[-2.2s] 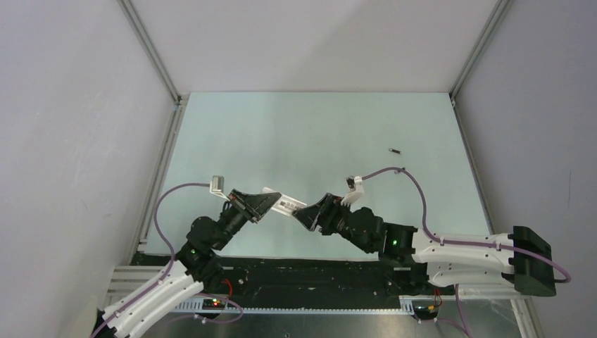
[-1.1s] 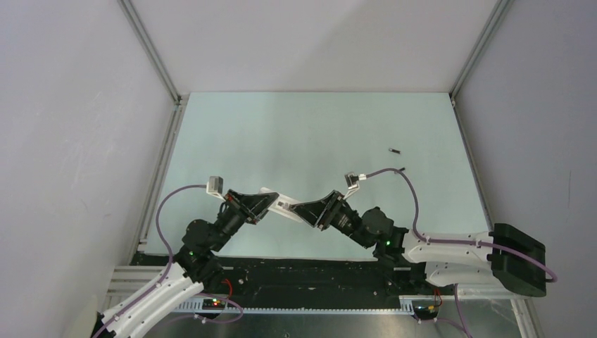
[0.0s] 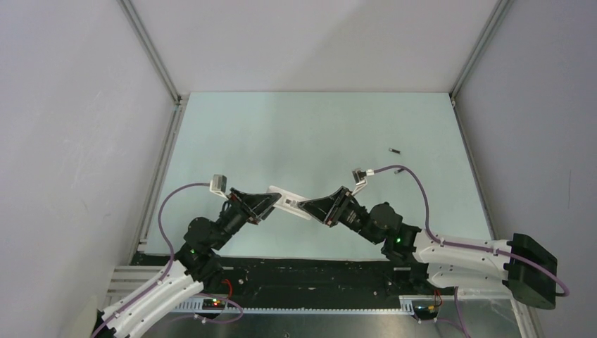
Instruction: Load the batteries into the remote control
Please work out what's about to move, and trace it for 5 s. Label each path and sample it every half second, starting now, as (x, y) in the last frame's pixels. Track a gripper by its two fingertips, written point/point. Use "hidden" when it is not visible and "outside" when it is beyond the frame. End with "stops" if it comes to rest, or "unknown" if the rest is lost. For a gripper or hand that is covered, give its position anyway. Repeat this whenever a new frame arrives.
robot's right gripper: (300, 203)/(302, 203) (299, 202)/(301, 203) (298, 203)/(300, 204) (302, 205)/(307, 206) (309, 209)/(314, 210) (310, 212)/(313, 212) (309, 210)/(313, 210) (309, 209)/(313, 209) (306, 207)/(313, 208) (308, 208)/(314, 209) (311, 208)/(316, 209)

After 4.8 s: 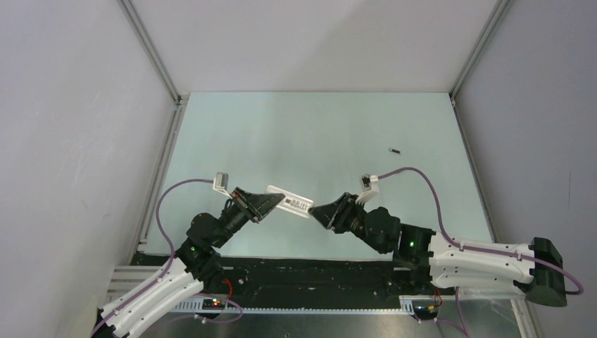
white battery cover with label: (296, 204) (296, 203) (295, 203) (295, 203) (295, 203) (295, 204) (294, 203) (294, 203) (293, 202) (294, 206) (304, 249)

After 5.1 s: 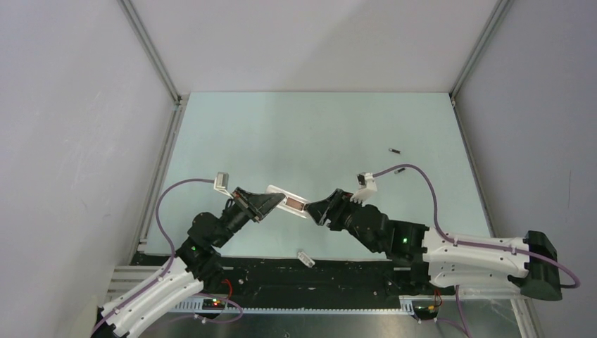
white remote control: (288, 202) (288, 202) (269, 192) stops
white battery cover with label: (306, 259) (305, 260) (305, 260) (295, 271) (295, 272) (297, 269) hidden hidden hidden hidden hidden
robot's left gripper: (283, 194)/(284, 194) (282, 195)/(283, 194) (261, 184)/(262, 184) stops
robot's right gripper: (307, 205)/(319, 207) (327, 208)/(341, 210) (301, 252)/(320, 240) (291, 265)/(308, 248) (295, 265)/(312, 249) (298, 261)/(313, 248) (300, 257)/(309, 250) (302, 256)/(306, 252) (301, 253)/(306, 249) (306, 243)/(311, 239) (315, 234)/(320, 231)

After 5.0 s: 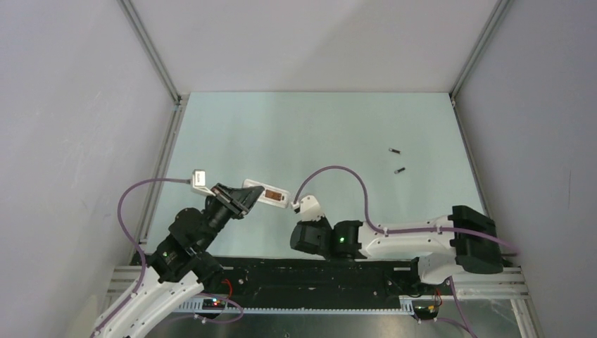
white remote control: (266, 193) (259, 197) (258, 198) stops
white battery cover with label: hidden (327, 232) (327, 232) (327, 232) hidden hidden (321, 230) (317, 222) hidden hidden (322, 213)
robot's left gripper: (259, 188)/(262, 186) (253, 192)/(257, 190) (253, 193)/(256, 191) stops
robot's right gripper: (313, 236)/(318, 232) (324, 226)/(330, 224) (317, 221)/(336, 218) (326, 220)/(337, 218) (338, 235)/(338, 235) (325, 237)/(325, 237) (318, 230)/(318, 230) (312, 221)/(312, 221) (316, 215)/(316, 215) (316, 192)/(323, 192) (382, 160)/(396, 171)

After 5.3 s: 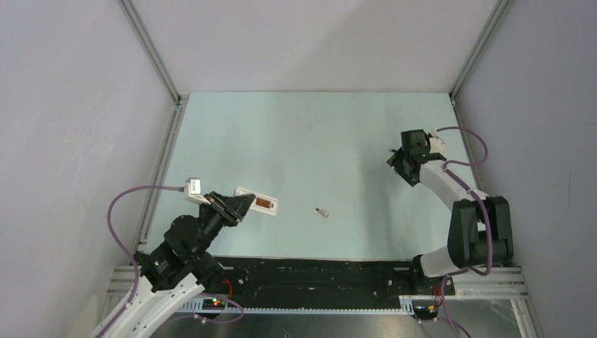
white remote control: (256, 201) (255, 202) (254, 203) (251, 205) (247, 206) (245, 205) (240, 204) (241, 204) (254, 210) (260, 222) (261, 224)
small dark battery: hidden hidden (399, 170) (399, 170) hidden (344, 177) (322, 222) (321, 239) (333, 236) (338, 227) (340, 217)
robot's left gripper: (250, 195)/(253, 194) (249, 196)/(252, 195) (248, 198)/(251, 197) (244, 199)/(247, 198) (242, 201)/(245, 200) (240, 200)/(243, 199) (235, 198)/(238, 198) (235, 197)/(237, 198) (250, 199)/(250, 201) (257, 215)/(256, 220) (256, 220)/(255, 227)
robot's right gripper: (393, 165)/(406, 177) (393, 168)/(405, 179) (395, 165)/(404, 173) (397, 169)/(401, 172) (396, 172)/(396, 172) (336, 176)/(336, 176) (323, 229)/(323, 229) (325, 242)/(325, 242) (335, 237)/(335, 237) (341, 229)/(341, 229) (339, 220)/(339, 220)

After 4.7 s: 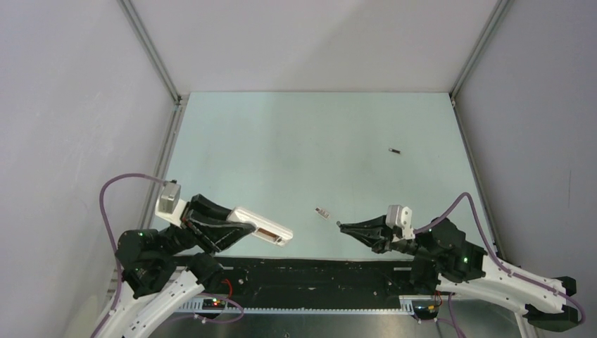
white remote control: (260, 226) (261, 223) (289, 215) stops
small dark battery: (339, 224) (340, 214) (350, 204) (318, 212) (297, 218) stops
robot's left gripper: (256, 217)/(255, 223) (257, 215)/(256, 222) (285, 207)/(286, 209) (287, 205)/(287, 206) (291, 206)/(291, 208) stops
robot's right gripper: (340, 226)/(340, 226) (342, 217)/(342, 217) (352, 210)/(352, 210) (325, 216)/(325, 216) (311, 224)/(311, 224) (308, 223)/(308, 223) stops

